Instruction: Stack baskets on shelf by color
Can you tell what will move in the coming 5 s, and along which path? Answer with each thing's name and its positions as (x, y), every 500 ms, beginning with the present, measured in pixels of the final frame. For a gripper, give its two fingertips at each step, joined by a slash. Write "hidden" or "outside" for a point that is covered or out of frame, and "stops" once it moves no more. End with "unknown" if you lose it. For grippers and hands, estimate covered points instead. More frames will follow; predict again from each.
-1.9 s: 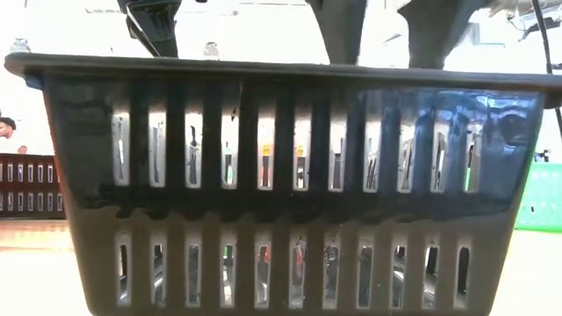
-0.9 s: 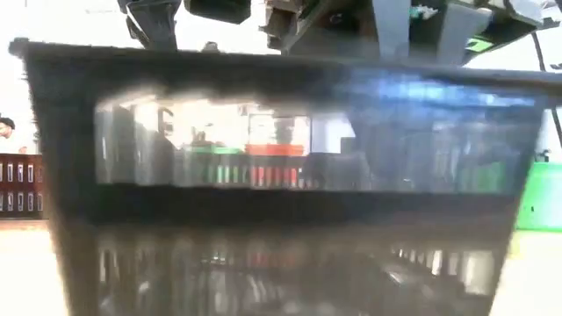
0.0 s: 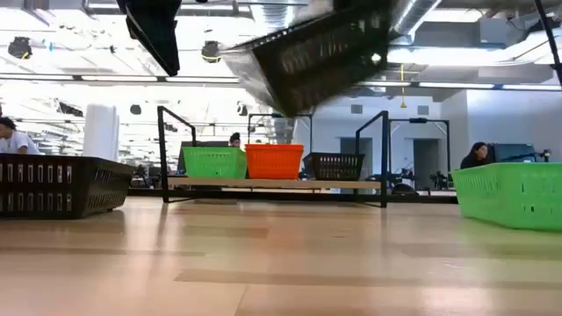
black slotted plastic basket: (309, 56) (317, 59) (321, 64) (311, 82) (303, 94) (301, 97) (291, 92) (295, 85) (342, 67) (377, 18) (364, 30)
robot's right gripper: (341, 27)/(341, 27) outside (344, 54)/(344, 54) (327, 69)/(327, 69) (311, 81)/(311, 81) (302, 79)/(302, 79) (297, 74)/(297, 74) (314, 84)/(314, 84) (354, 58)/(354, 58) (399, 6)/(399, 6) (403, 13)/(404, 13)

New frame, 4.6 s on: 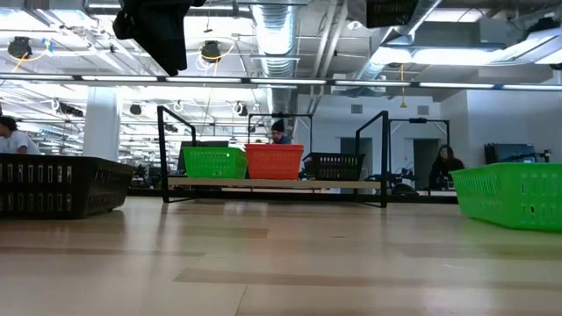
black slotted plastic basket: (383, 9) (359, 35) (335, 61) (320, 90) (325, 115) (336, 126) (337, 132) (333, 136) (328, 139) (329, 148) (332, 158)
robot's right gripper: outside (397, 12)/(397, 13) (368, 52)/(368, 52) (331, 87)/(331, 87) (338, 105)/(338, 105) (353, 117)/(353, 117) (351, 121)/(351, 122) (336, 131)/(336, 131) (340, 127)/(340, 127) (338, 126)/(343, 129) (326, 94)/(333, 101)

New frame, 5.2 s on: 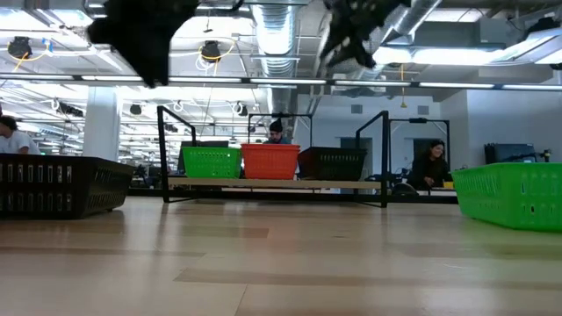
black slotted plastic basket: (54, 186) (54, 186) (54, 186) (54, 186) (54, 186) (54, 186) (54, 186) (54, 186) (70, 187) (174, 141) (219, 140)
robot's left gripper: (154, 88)/(164, 86) outside/(3, 123) (5, 120)/(34, 122) outside/(6, 157) outside/(20, 159) outside/(22, 157) outside/(13, 156) outside/(25, 167) (31, 197)/(40, 197) (168, 154)/(168, 154) (204, 136)/(204, 136)
robot's right gripper: (318, 59)/(324, 68) outside/(314, 10) outside/(311, 4) outside/(311, 4) outside/(311, 4) (329, 15)/(333, 25) (309, 28)/(314, 38) (296, 38)/(301, 48) outside outside outside

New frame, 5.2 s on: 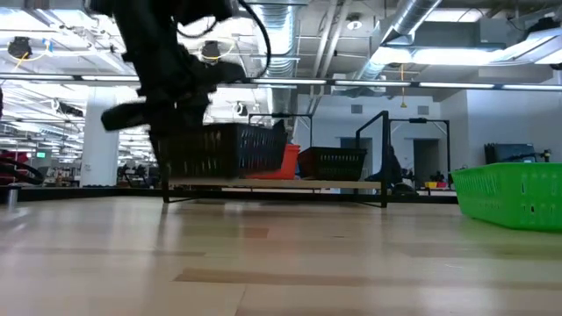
black slotted plastic basket: (221, 151) (244, 158) (255, 191) (255, 191) (255, 191) (255, 191) (255, 191) (249, 191) (243, 191) (239, 190) (237, 190)
robot's left gripper: (200, 163)/(200, 163) (224, 163)/(226, 163) (217, 157)/(233, 150) (168, 81)/(182, 71) (93, 64)/(101, 58) (77, 60)/(78, 53) stops
robot's right gripper: outside outside outside outside outside (285, 80)/(311, 89) (289, 140)/(334, 146) (283, 169)/(314, 172) (305, 172)/(310, 172) (286, 171)/(311, 172) (277, 169)/(312, 171)

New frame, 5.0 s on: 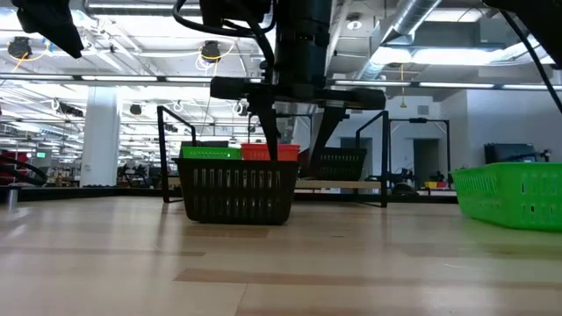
black slotted plastic basket: (237, 190) (237, 190) (267, 123) (298, 55) (317, 45) (334, 49) (351, 54) (345, 67) (335, 83) (319, 115) (324, 128)
robot's left gripper: (80, 57)/(81, 52) (80, 57)/(81, 52) (80, 58)/(81, 52) (83, 57)/(86, 51) (83, 66)/(91, 60) (75, 81)/(85, 77) stops
robot's right gripper: (277, 169)/(312, 171) (275, 192)/(309, 194) (291, 200)/(294, 200) (324, 75)/(325, 75) (337, 73)/(337, 73) (314, 117)/(314, 117) (352, 81)/(353, 81) (356, 59)/(356, 59) (334, 94)/(334, 94) (328, 123)/(328, 123) (341, 129)/(341, 129)

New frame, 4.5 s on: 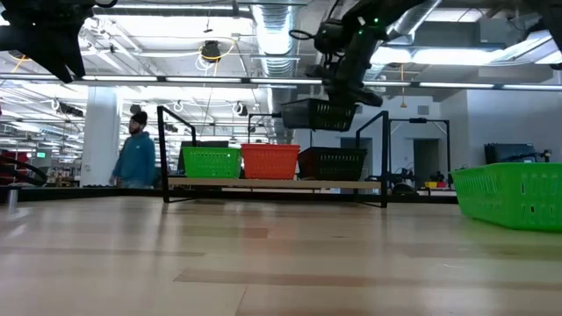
black slotted plastic basket: (319, 115) (324, 128) (329, 141) (332, 149) (332, 150) (334, 155) stops
robot's right gripper: (328, 123)/(328, 123) (341, 129)/(341, 129) (345, 143)/(345, 143) (341, 146)/(345, 146) (328, 130)/(341, 133) (318, 108)/(331, 113) (336, 106)/(337, 106) (329, 135)/(329, 135) (310, 130)/(310, 130) (310, 137)/(310, 137) (320, 172)/(320, 172)

